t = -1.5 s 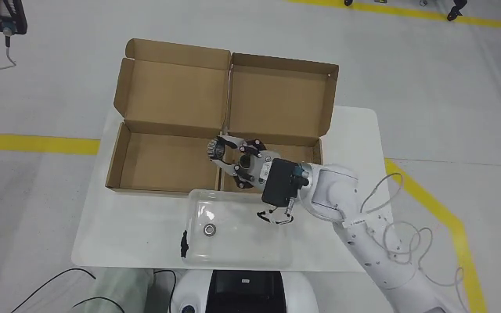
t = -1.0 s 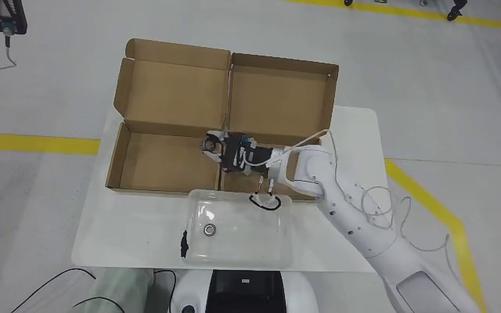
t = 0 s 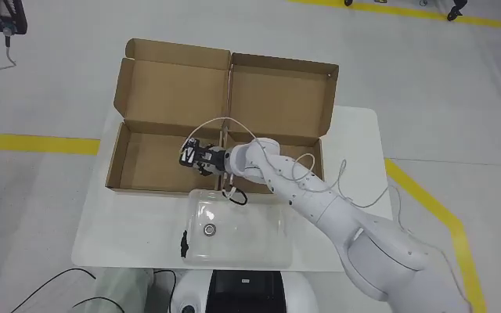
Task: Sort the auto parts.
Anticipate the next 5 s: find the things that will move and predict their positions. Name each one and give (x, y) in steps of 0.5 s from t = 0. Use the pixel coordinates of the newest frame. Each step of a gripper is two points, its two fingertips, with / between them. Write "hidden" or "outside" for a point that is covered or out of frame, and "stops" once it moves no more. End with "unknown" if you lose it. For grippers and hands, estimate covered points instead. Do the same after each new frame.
robot's right gripper: (190, 163)/(192, 158) (190, 169)/(195, 154) (172, 166)/(178, 140) (170, 185)/(176, 151) (195, 224)/(199, 182) (204, 251)/(205, 209) (206, 246)/(206, 219) (208, 248)/(207, 218) (207, 244)/(206, 221) (203, 232)/(202, 226) (204, 231)/(204, 224)

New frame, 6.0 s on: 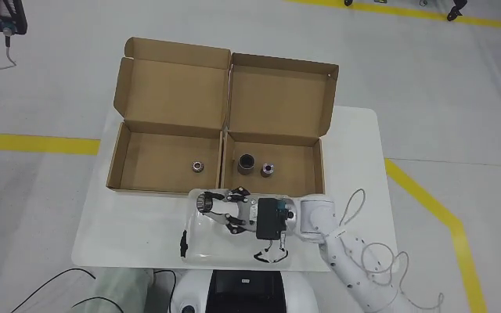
small tapered roller bearing: (204, 203) (204, 181) (211, 165) (220, 157) (216, 168) (208, 168) (200, 163) hidden hidden hidden hidden
robot's right gripper: (203, 214)/(204, 205) (203, 193)/(205, 182) (209, 185)/(211, 172) (224, 165)/(228, 152) (217, 182)/(218, 172) (208, 168)/(210, 161) (194, 172)/(195, 165) (192, 170)/(193, 164) (193, 168)/(195, 161) (183, 172)/(193, 141) (184, 176)/(196, 128)

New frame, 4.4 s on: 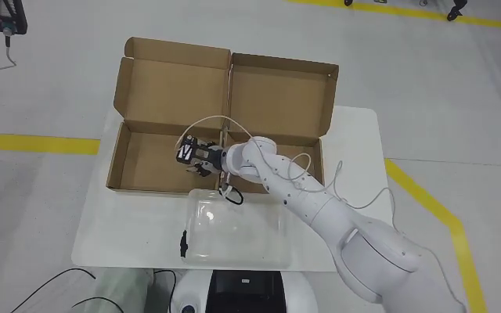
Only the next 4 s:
robot's right gripper: (187, 174)/(197, 145) (182, 176)/(194, 129) (199, 174)/(214, 125) (233, 169)/(258, 123) (270, 171)/(306, 131) (304, 180)/(349, 151) (327, 190)/(380, 168) (339, 195)/(399, 177) (339, 195)/(398, 177)

